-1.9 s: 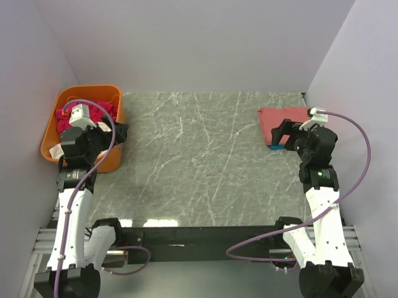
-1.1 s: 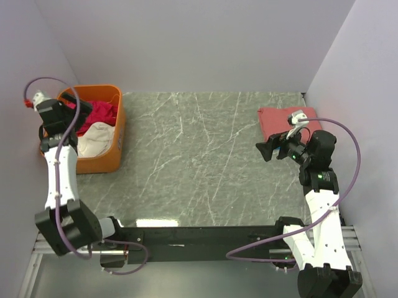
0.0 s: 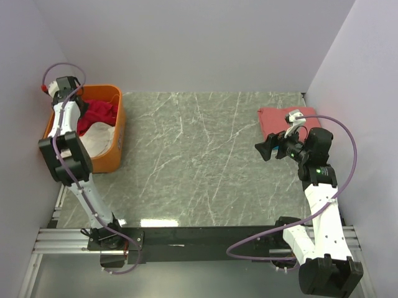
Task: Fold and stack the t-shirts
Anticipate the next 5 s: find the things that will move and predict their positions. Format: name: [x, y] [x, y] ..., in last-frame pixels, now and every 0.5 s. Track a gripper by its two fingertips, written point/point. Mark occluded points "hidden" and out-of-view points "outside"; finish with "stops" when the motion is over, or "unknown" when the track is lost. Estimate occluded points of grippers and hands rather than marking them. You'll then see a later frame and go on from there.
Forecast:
crimson t-shirt: [89, 115] [92, 67] [144, 99] [185, 133] [195, 162] [196, 168] [196, 168] [197, 172] [198, 176] [200, 174] [211, 152]
robot's left gripper: [83, 112]/[83, 112] [66, 31]/[66, 31] [135, 40]/[135, 40] [177, 96]/[177, 96] [147, 147]/[165, 147] [153, 161]/[168, 163] [151, 166]/[165, 164] [153, 163]/[166, 159] [185, 142]/[197, 140] [195, 146]/[196, 146] [195, 97]/[195, 97]
robot's right gripper: [256, 144]/[273, 136] [257, 144]/[274, 136] [260, 143]/[278, 136] [263, 143]/[281, 136] [253, 157]/[266, 145] [223, 204]/[219, 183] [210, 206]/[207, 196] [217, 204]/[217, 204] [227, 218]/[227, 218] [226, 217]/[226, 217] [250, 140]/[250, 140]

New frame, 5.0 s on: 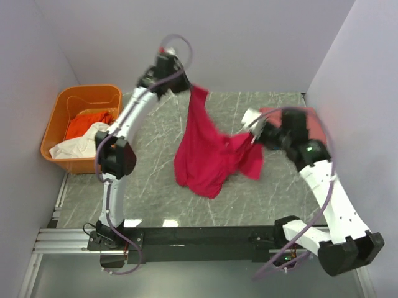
crimson t-shirt: [211, 150] [245, 96] [225, 145] [211, 162] [199, 175] [199, 176] [199, 176] [199, 176] [202, 174] [204, 177] [204, 178]
robot's left gripper: [194, 89]/[194, 89] [176, 31]/[176, 31] [163, 133]/[163, 133] [146, 131]/[146, 131] [126, 124]/[139, 117] [161, 171]/[172, 166] [157, 180]/[166, 175] [155, 180]/[158, 178] [146, 173]/[146, 173] [133, 176]/[142, 167] [175, 185]/[189, 187]
robot's right gripper: [254, 132]/[254, 132] [303, 94]/[303, 94] [235, 193]/[235, 193] [202, 227]/[202, 227] [192, 198]/[187, 183] [260, 174]/[266, 165] [262, 164]/[271, 160] [261, 161]/[264, 160] [275, 173]/[275, 173] [281, 195]/[286, 192] [267, 186]/[270, 177]

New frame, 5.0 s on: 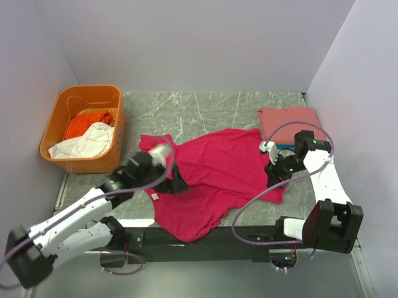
crimson t-shirt: [204, 178] [204, 178] [204, 178] [205, 180] [203, 184] [203, 192] [203, 196] [203, 196] stops
robot's left gripper: [176, 186]/[189, 187] [193, 224]/[202, 235] [197, 225]/[197, 225] [183, 225]/[183, 225] [180, 236]/[180, 236] [170, 232]/[183, 243] [157, 162]/[177, 160] [144, 150]/[163, 149] [139, 154]/[159, 154] stops
robot's right gripper: [267, 186]/[270, 177] [260, 189]/[263, 179] [264, 188]/[267, 179] [272, 201]/[271, 190] [272, 200]/[272, 199] [273, 191]/[272, 182] [258, 156]/[263, 152] [260, 154]/[268, 152] [265, 164]/[265, 164] [270, 171]/[276, 168] [259, 155]/[264, 155]

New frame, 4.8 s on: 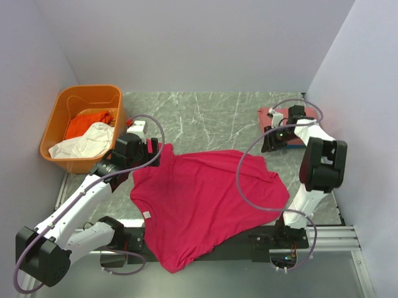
robot's left gripper: [140, 154]/[160, 155] [140, 155]/[159, 156] [140, 155]/[159, 156] [140, 155]/[159, 156] [141, 155]/[159, 156] [141, 155]/[160, 156] [141, 155]/[160, 156] [141, 155]/[160, 156] [141, 155]/[160, 156] [141, 155]/[160, 156] [147, 140]/[155, 139]
robot's right gripper: [261, 151]/[267, 150] [258, 155]/[258, 155] [259, 148]/[264, 146] [258, 161]/[262, 160] [258, 158]/[258, 158] [257, 187]/[259, 182] [252, 166]/[256, 164] [250, 165]/[255, 163] [255, 157]/[255, 157] [256, 149]/[256, 149] [256, 145]/[256, 145]

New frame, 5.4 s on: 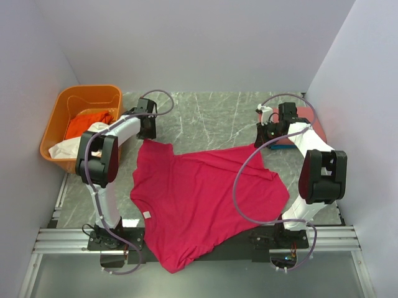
crimson t-shirt: [203, 197] [203, 197] [198, 185] [193, 169] [192, 161] [190, 149] [182, 134] [186, 173] [197, 179] [196, 160] [196, 156]
robot's left gripper: [145, 138]/[152, 138] [142, 140]/[149, 140] [148, 140]/[148, 140] [142, 102]/[142, 102] [148, 104]/[148, 104] [131, 75]/[131, 75] [38, 84]/[38, 84] [101, 78]/[101, 78] [152, 112]/[152, 112] [151, 91]/[151, 91] [151, 101]/[151, 101]
robot's right gripper: [255, 145]/[255, 145] [255, 144]/[255, 144] [255, 141]/[255, 141] [256, 116]/[256, 116] [254, 109]/[254, 109] [265, 99]/[265, 99] [331, 95]/[331, 95] [305, 103]/[305, 103] [257, 121]/[257, 121] [255, 111]/[255, 111] [254, 104]/[254, 104]

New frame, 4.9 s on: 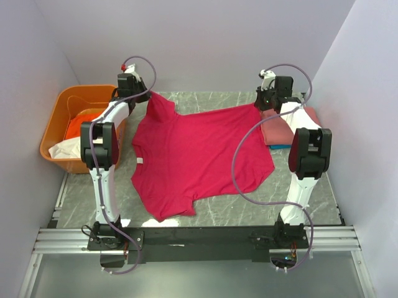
robot's left gripper: [151, 94]/[151, 94] [148, 97]/[148, 97] [149, 109]/[149, 109] [146, 109]/[146, 109] [141, 112]/[141, 112] [141, 113]/[141, 113] [141, 115]/[141, 115] [135, 114]/[135, 114] [134, 104]/[134, 104] [138, 105]/[138, 105] [140, 105]/[140, 105]
robot's right gripper: [254, 104]/[254, 104] [253, 110]/[253, 110] [253, 112]/[253, 112] [257, 113]/[257, 113] [261, 113]/[261, 113] [256, 106]/[256, 106] [251, 107]/[251, 107] [251, 109]/[251, 109] [252, 102]/[252, 102] stops

